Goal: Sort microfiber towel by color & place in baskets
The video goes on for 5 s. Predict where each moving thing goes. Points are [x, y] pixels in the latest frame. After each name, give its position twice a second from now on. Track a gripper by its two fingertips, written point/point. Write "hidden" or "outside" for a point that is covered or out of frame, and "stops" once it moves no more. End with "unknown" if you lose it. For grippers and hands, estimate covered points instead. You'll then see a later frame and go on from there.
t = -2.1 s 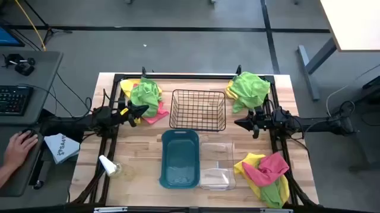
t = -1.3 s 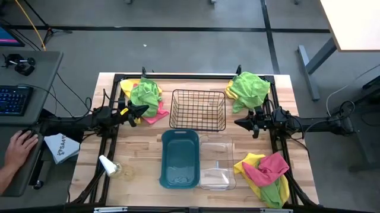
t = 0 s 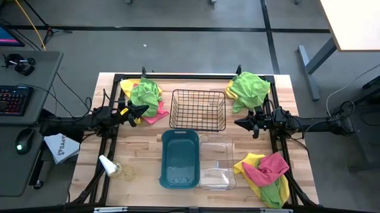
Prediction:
green microfiber towel: [249, 91] [249, 91] [249, 91] [249, 91] [249, 91] [249, 91] [249, 91] [249, 91] [249, 91] [249, 92] [239, 92]
robot's right gripper: [234, 122]/[234, 122] [234, 122]/[234, 122] [234, 122]/[234, 122] [234, 122]/[234, 122] [234, 122]/[234, 122] [234, 122]/[234, 122] [238, 106]/[238, 106] [248, 83]/[248, 83] [237, 83]/[243, 84] [236, 88]/[243, 88] [245, 81]/[245, 81]

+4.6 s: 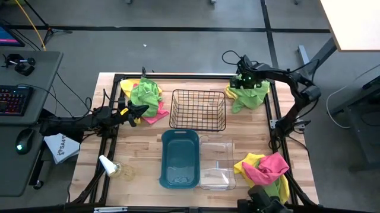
green microfiber towel: [249, 92] [237, 92] [225, 92] [211, 93] [198, 100] [201, 113] [202, 113] [203, 120] stops
robot's left gripper: [149, 107]/[149, 107] [149, 107]/[149, 107] [149, 107]/[149, 107] [149, 107]/[149, 107] [149, 107]/[149, 107] [149, 107]/[149, 107] [149, 107]/[149, 107] [149, 106]/[149, 106] [142, 90]/[142, 90] [141, 93]/[146, 96] [140, 92]/[145, 95]
robot's right gripper: [236, 89]/[243, 89] [247, 76]/[247, 76] [240, 66]/[240, 66] [216, 76]/[216, 75] [199, 100]/[199, 100] [201, 105]/[202, 102] [204, 113]/[206, 106] [215, 123]/[218, 116] [211, 114]/[214, 107] [212, 93]/[214, 85] [216, 94]/[219, 86]

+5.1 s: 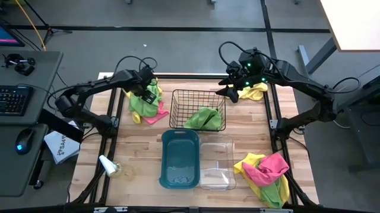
green microfiber towel: [145, 97] [145, 99] [162, 97] [178, 95] [195, 93] [197, 101] [199, 109] [200, 113] stops
pink microfiber towel: [266, 170] [266, 170] [266, 170] [266, 170] [266, 170] [266, 170] [266, 170] [266, 170] [266, 170] [266, 170] [259, 165]
robot's left gripper: [141, 94]/[146, 97] [149, 96]/[149, 96] [165, 72]/[165, 72] [185, 88]/[185, 88] [189, 76]/[189, 76] [190, 105]/[190, 105] [189, 110]/[190, 114] [181, 104]/[183, 110] [186, 92]/[188, 99] [189, 92]/[191, 99] [185, 83]/[186, 90]
robot's right gripper: [216, 94]/[219, 86] [217, 92]/[220, 84] [222, 78]/[225, 68] [222, 77]/[226, 68] [229, 77]/[232, 68] [232, 77]/[236, 68] [234, 89]/[238, 81] [240, 122]/[244, 115] [258, 168]/[266, 161] [267, 170]/[276, 164] [271, 171]/[272, 171]

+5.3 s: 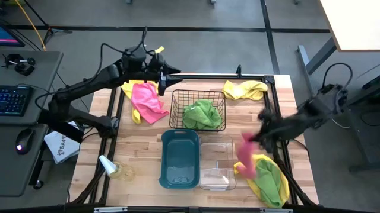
pink microfiber towel: [248, 156] [219, 127] [195, 141] [184, 153] [185, 153] [186, 153] [187, 154] [185, 157] [183, 162] stops
robot's left gripper: [181, 73]/[182, 80] [180, 73]/[181, 80] [171, 63]/[172, 72] [169, 62]/[170, 71] [172, 70]/[171, 78] [175, 80]/[174, 88] [175, 80]/[174, 90] [175, 86]/[175, 95] [174, 90]/[174, 99] stops
robot's right gripper: [249, 140]/[249, 140] [236, 119]/[236, 119] [196, 130]/[196, 130] [190, 148]/[190, 148] [191, 146]/[191, 146] [187, 145]/[187, 143] [192, 155]/[192, 145] [182, 167]/[182, 161] [202, 168]/[205, 163] [253, 172]/[259, 162] [255, 171]/[265, 165]

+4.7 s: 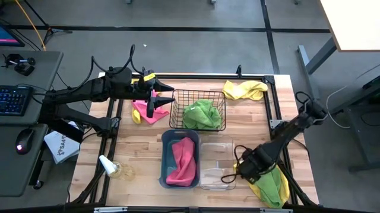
green microfiber towel: [268, 183] [268, 183] [268, 183] [245, 141] [222, 107] [205, 106] [195, 106] [196, 109] [195, 112] [195, 114] [199, 117]
robot's right gripper: [257, 176]/[265, 167] [253, 171]/[262, 166] [259, 168]/[259, 168] [252, 146]/[252, 146] [228, 88]/[228, 88] [198, 88]/[198, 88] [206, 90]/[206, 90] [211, 111]/[211, 111] [195, 111]/[195, 111] [189, 108]/[189, 108] [198, 120]/[198, 120]

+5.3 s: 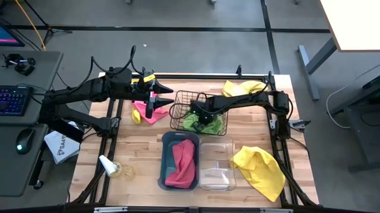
pink microfiber towel: [182, 166] [181, 173] [180, 177] [180, 177] [180, 177] [180, 177] [180, 177] [180, 177] [181, 173] [182, 164] [182, 162]
green microfiber towel: [202, 120] [204, 120] [203, 116] [203, 113] stops
teal plastic bin: [179, 162] [178, 169] [178, 174] [178, 174] [178, 174] [178, 174] [178, 174] [178, 173] [178, 169] [179, 159] [180, 157]
robot's left gripper: [173, 92]/[174, 100] [173, 92]/[174, 100] [173, 92]/[174, 100] [173, 92]/[174, 100] [173, 92]/[174, 100] [164, 145]/[162, 151] [178, 153]/[178, 153] [180, 148]/[180, 148] [182, 138]/[182, 138] [184, 131]/[184, 131] [187, 130]/[187, 130]
robot's right gripper: [204, 123]/[204, 123] [204, 123]/[204, 123] [203, 117]/[203, 117] [202, 117]/[202, 116] [201, 110]/[205, 107] [214, 103]/[216, 100] [223, 101]/[224, 101] [224, 100]/[224, 100] [224, 99]/[224, 99] [224, 99]/[224, 99] [226, 104]/[226, 104]

